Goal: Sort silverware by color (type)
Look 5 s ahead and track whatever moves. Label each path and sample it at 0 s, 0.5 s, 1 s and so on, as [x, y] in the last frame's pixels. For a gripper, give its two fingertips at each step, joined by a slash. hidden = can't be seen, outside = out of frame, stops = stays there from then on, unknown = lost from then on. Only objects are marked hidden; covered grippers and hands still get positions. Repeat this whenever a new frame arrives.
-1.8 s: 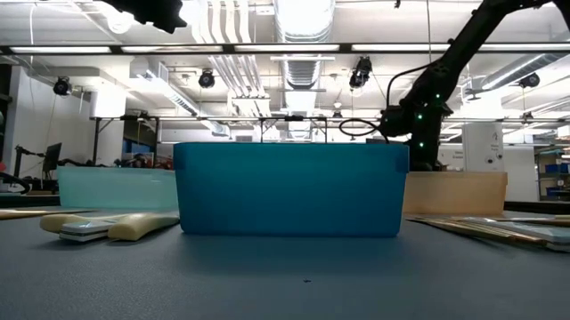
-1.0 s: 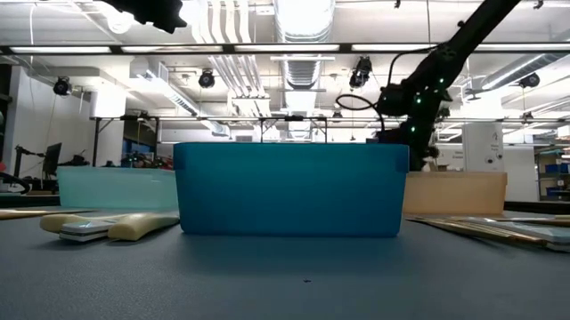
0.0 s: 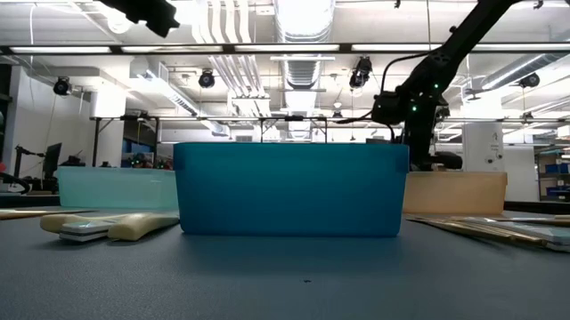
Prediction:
robot's left gripper: [175, 22]/[177, 23] [175, 21]/[177, 23] [175, 22]/[177, 23] [175, 22]/[177, 23] [175, 22]/[177, 23] [175, 22]/[177, 23] [175, 21]/[177, 23] [175, 21]/[177, 22] [175, 21]/[177, 22] [175, 21]/[177, 22] [209, 27]/[210, 26]
robot's right gripper: [407, 193]/[407, 193] [404, 202]/[405, 202] [398, 200]/[399, 200] [406, 200]/[406, 200] [405, 206]/[406, 206] [398, 195]/[398, 195] [389, 197]/[389, 197] [393, 200]/[393, 200] [397, 201]/[397, 201] [384, 178]/[384, 178] [365, 129]/[365, 129]

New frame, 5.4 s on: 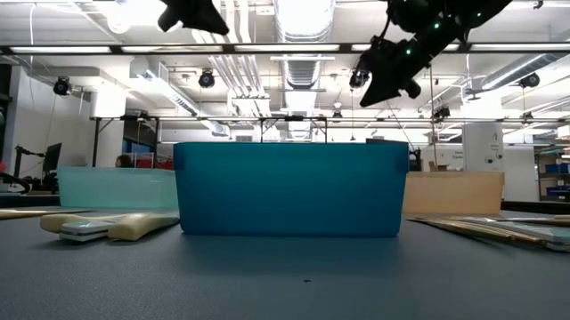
gold utensil: [40, 213] [40, 213] [40, 213] [40, 213] [40, 213] [40, 213] [40, 213] [40, 213] [40, 213] [40, 213] [76, 168]
robot's left gripper: [224, 36]/[226, 35] [157, 74]/[159, 74] [120, 141]/[124, 141] [64, 183]/[68, 183] [40, 200]/[44, 200] [38, 202]/[46, 203] [36, 216]/[45, 217] [37, 219]/[45, 220] [38, 219]/[45, 220] [43, 219]/[43, 219] [79, 165]/[79, 165]
robot's right gripper: [361, 104]/[361, 104] [360, 97]/[360, 97] [358, 93]/[358, 93] [358, 94]/[358, 94] stops

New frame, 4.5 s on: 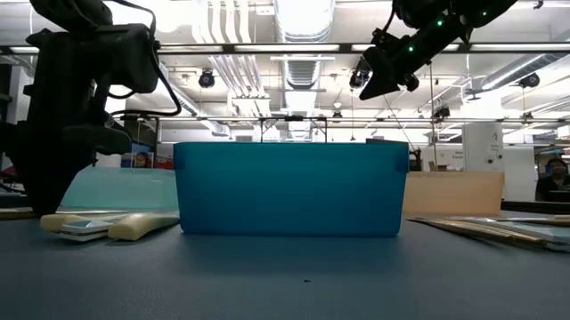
gold utensil: [40, 213] [76, 168] [112, 124] [130, 139] [139, 156] [148, 162] [147, 167] [148, 169] [149, 171] [149, 171] [146, 175]
robot's left gripper: [43, 219]/[43, 219] [79, 165]/[79, 165] [146, 123]/[146, 123] [150, 141]/[150, 141] [158, 158]/[158, 158] [163, 162]/[163, 162] [161, 168]/[161, 168] [162, 169]/[162, 169] stops

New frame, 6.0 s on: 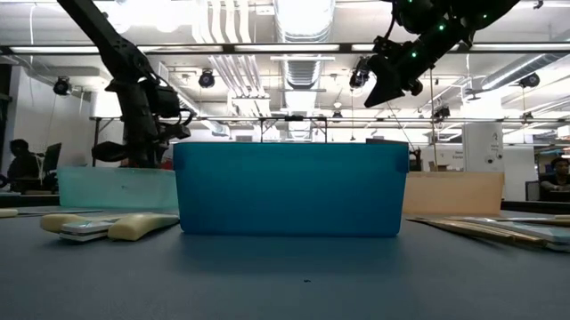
robot's left gripper: [155, 181]/[155, 181] [158, 181]/[158, 181] [160, 189]/[160, 189] [162, 190]/[163, 190] [161, 189]/[164, 187] [185, 134]/[187, 132] [215, 89]/[216, 87] [213, 97]/[214, 95] stops
robot's right gripper: [365, 106]/[365, 106] [363, 104]/[363, 104] [363, 103]/[363, 103] [363, 103]/[363, 103] [363, 103]/[363, 103] [363, 104]/[363, 104] [360, 102]/[360, 102] [396, 119]/[396, 119] [484, 158]/[484, 158] [555, 169]/[555, 169] [568, 189]/[568, 189]

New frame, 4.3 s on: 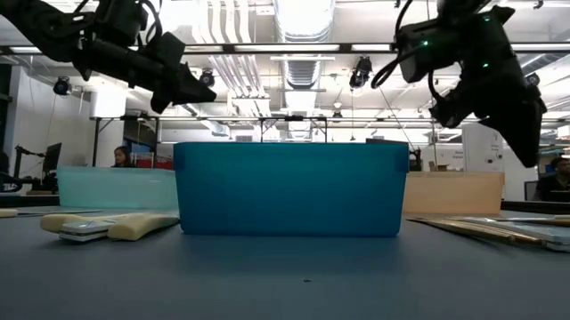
cream-handled knife: [561, 219] [561, 219] [561, 219] [561, 219] [563, 219] [565, 219] [520, 186] [427, 101] [354, 83] [280, 65] [296, 110]
robot's left gripper: [214, 98]/[215, 96] [214, 97]/[215, 96] [214, 97]/[215, 96] [214, 97]/[215, 95] [214, 96]/[215, 94] [214, 95]/[215, 94] [215, 94]/[216, 93] [216, 89]/[216, 88] [210, 71]/[211, 70] [193, 58]/[193, 56] [185, 59]/[186, 58]
robot's right gripper: [539, 165]/[539, 165] outside [559, 194]/[559, 193] outside outside outside [495, 181]/[496, 181] [401, 95]/[403, 96] [313, 59]/[316, 61] [279, 75]/[282, 76] [296, 121]/[300, 122]

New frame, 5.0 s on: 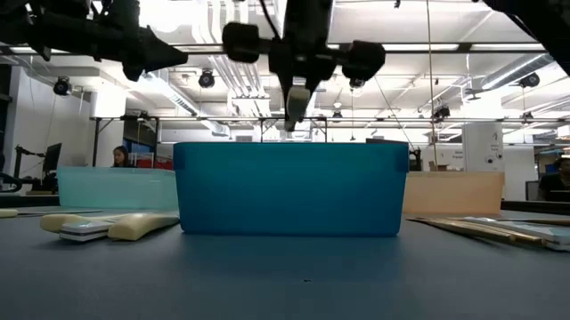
cream-handled knife: [295, 109] [317, 123] [322, 133] hidden hidden hidden hidden hidden hidden hidden hidden
robot's left gripper: [186, 59]/[186, 58] [178, 50]/[178, 48] [176, 49]/[177, 47] [176, 49]/[177, 47] [176, 51]/[176, 49] [174, 49]/[175, 47] [173, 46]/[173, 44] [173, 46]/[173, 44] [173, 46]/[173, 44] [166, 28]/[164, 24] [170, 34]/[168, 29]
robot's right gripper: [295, 119]/[299, 120] [313, 134]/[316, 134] [319, 144]/[323, 144] [311, 161]/[314, 161] [320, 178]/[324, 178] [330, 203]/[334, 203] [333, 212]/[341, 211] [314, 197]/[328, 197] [294, 137]/[304, 139] [279, 129]/[280, 130] [297, 121]/[296, 122]

